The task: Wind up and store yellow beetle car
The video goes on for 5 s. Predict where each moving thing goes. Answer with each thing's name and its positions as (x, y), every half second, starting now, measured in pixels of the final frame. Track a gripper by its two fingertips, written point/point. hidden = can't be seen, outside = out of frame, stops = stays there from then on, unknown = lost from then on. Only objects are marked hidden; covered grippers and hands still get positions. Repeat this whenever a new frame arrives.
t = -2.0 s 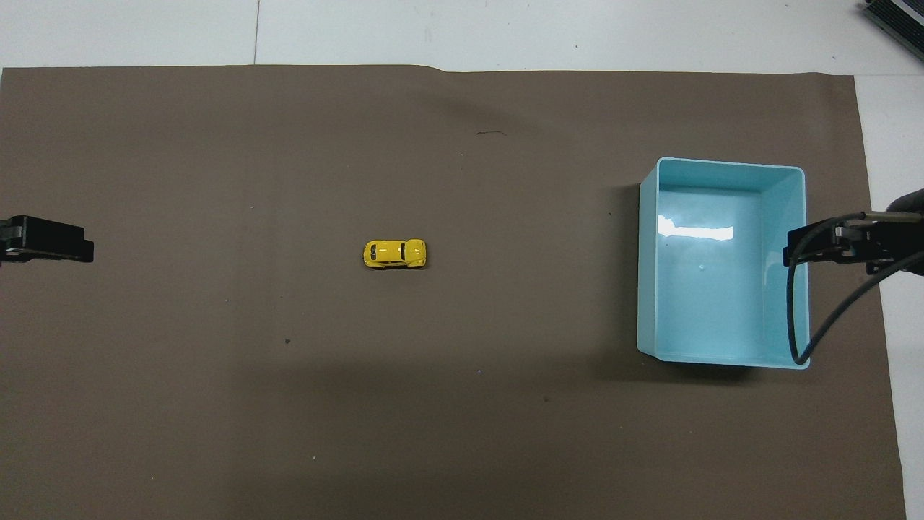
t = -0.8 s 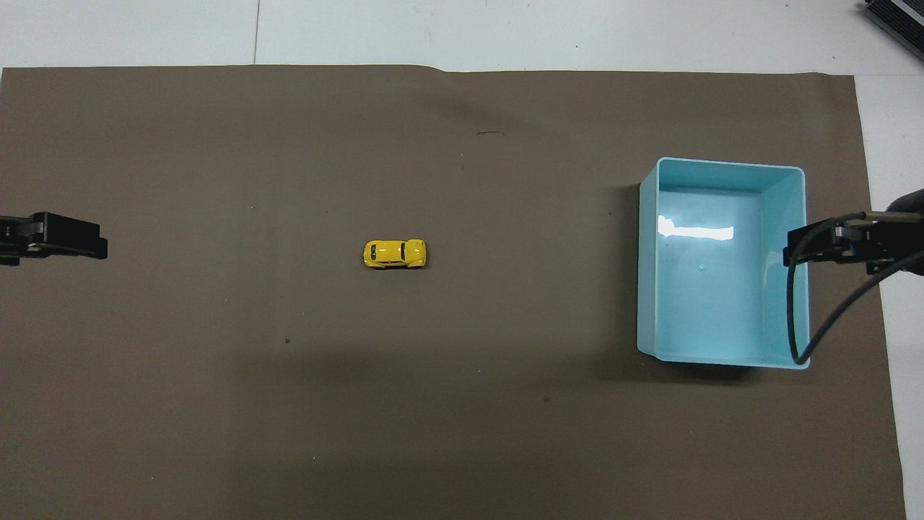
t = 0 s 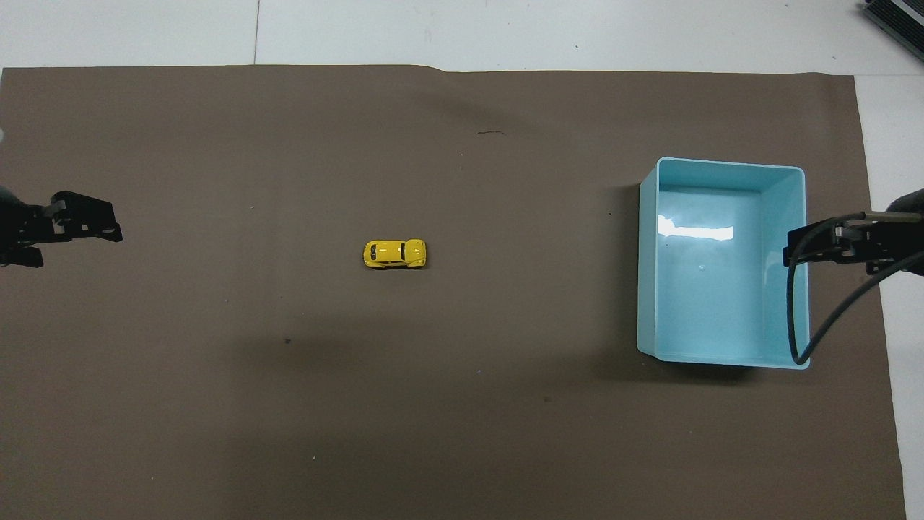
yellow beetle toy car: (394, 254) (394, 254) (394, 254) (394, 254) (394, 254) (394, 254) (394, 254) (395, 255) (393, 256) (375, 257) (335, 253)
robot's left gripper: (111, 233)/(36, 256) (112, 214)/(53, 266) (122, 180)/(98, 248) (176, 163)/(171, 229) (266, 163)/(266, 223) (336, 191)/(341, 245) (375, 207)/(383, 258) (385, 224)/(393, 271) (396, 244)/(397, 267) (376, 243)/(375, 266) (330, 238)/(329, 261)

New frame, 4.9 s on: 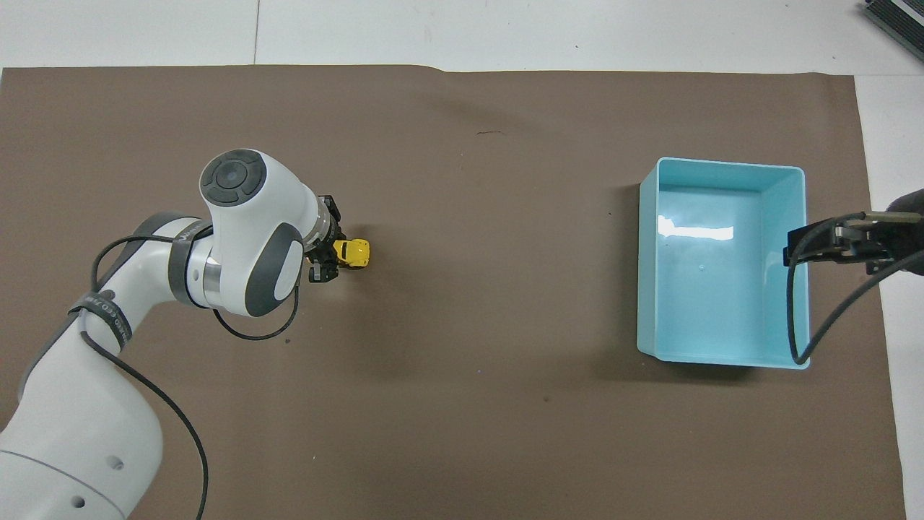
yellow beetle toy car: (338, 253) (329, 254) (371, 259) (497, 268) (601, 274) stops
robot's left gripper: (339, 239)/(338, 262) (325, 237)/(324, 260) (316, 212)/(314, 263) (312, 209)/(309, 260) (303, 197)/(302, 249) (292, 179)/(289, 234) (259, 162)/(242, 221) (230, 173)/(192, 224) (210, 186)/(151, 214) (176, 204)/(107, 211) (137, 210)/(59, 215)
robot's right gripper: (868, 266)/(789, 258) (868, 266)/(789, 258) (868, 266)/(789, 258) (868, 266)/(789, 258) (868, 266)/(789, 258) (868, 266)/(789, 258) (867, 266)/(789, 258) (865, 264)/(787, 258) (809, 265)/(736, 259) (741, 279)/(677, 266) (685, 297)/(629, 273)

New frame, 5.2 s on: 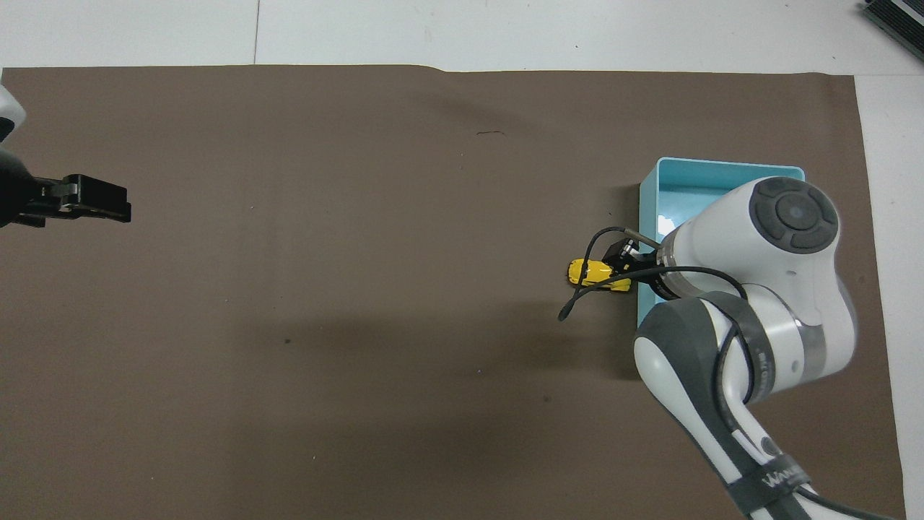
yellow beetle toy car: (601, 274) (601, 274) (601, 274) (601, 274) (601, 274) (599, 269) (597, 262) (597, 257) (608, 248) (623, 247) (646, 248)
robot's left gripper: (121, 212)/(39, 217) (109, 223)/(22, 223) (92, 245)/(7, 245) (84, 245)/outside (89, 244)/(7, 246) (91, 245)/(8, 246) (90, 244)/(7, 246) (85, 244)/outside (85, 246)/(0, 248) (87, 249)/(2, 250) (95, 254)/(10, 254)
robot's right gripper: (666, 305)/(615, 273) (616, 304)/(587, 256) (596, 300)/(583, 248) (596, 294)/(584, 243) (596, 286)/(589, 236) (599, 287)/(592, 240) (595, 276)/(592, 252) (596, 271)/(593, 247) (608, 263)/(604, 237) (624, 262)/(619, 234) (650, 262)/(637, 236)

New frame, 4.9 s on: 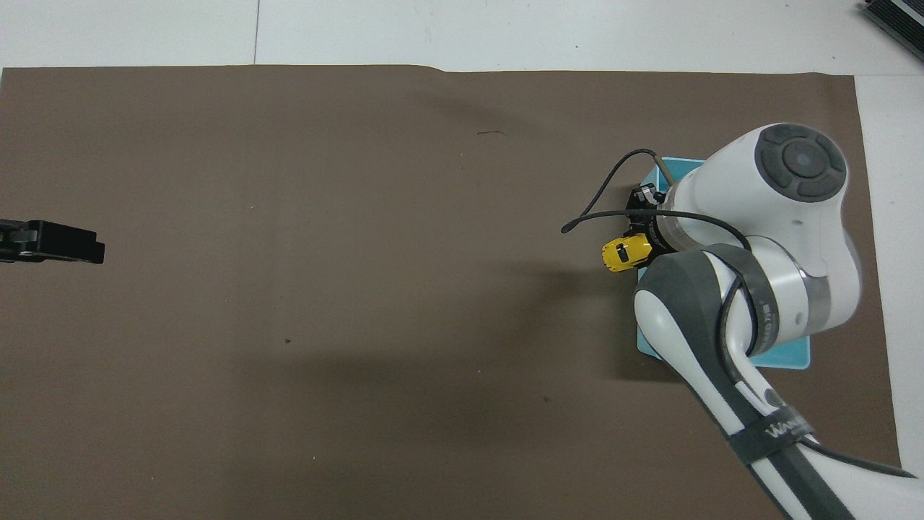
yellow beetle toy car: (637, 248) (696, 243) (736, 255) (760, 270) (748, 273) (726, 281) (713, 283) (705, 285) stops
robot's left gripper: (93, 252)/(8, 252) (100, 256)/(16, 255) (101, 257)/(17, 256) (101, 258)/(17, 258) (105, 260)/(20, 259) (114, 261)/(31, 258) (124, 262)/(40, 258) (120, 261)/(36, 258) (109, 260)/(26, 258) stops
robot's right gripper: (643, 263)/(631, 236) (701, 255)/(683, 232) (746, 262)/(721, 244) (773, 275)/(744, 269) (757, 276)/(730, 273) (735, 284)/(710, 281) (721, 287)/(697, 284) (714, 287)/(690, 285) (726, 287)/(683, 282) (755, 262)/(701, 257) (758, 248)/(700, 246)

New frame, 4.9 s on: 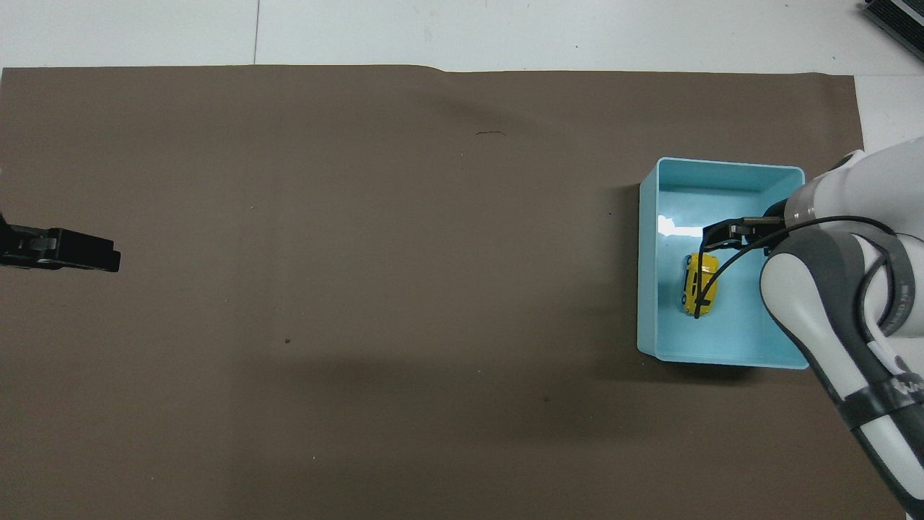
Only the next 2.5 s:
robot's right gripper: (763, 250)/(706, 246) (770, 246)/(708, 246) (813, 250)/(742, 250) (849, 252)/(771, 252) stops

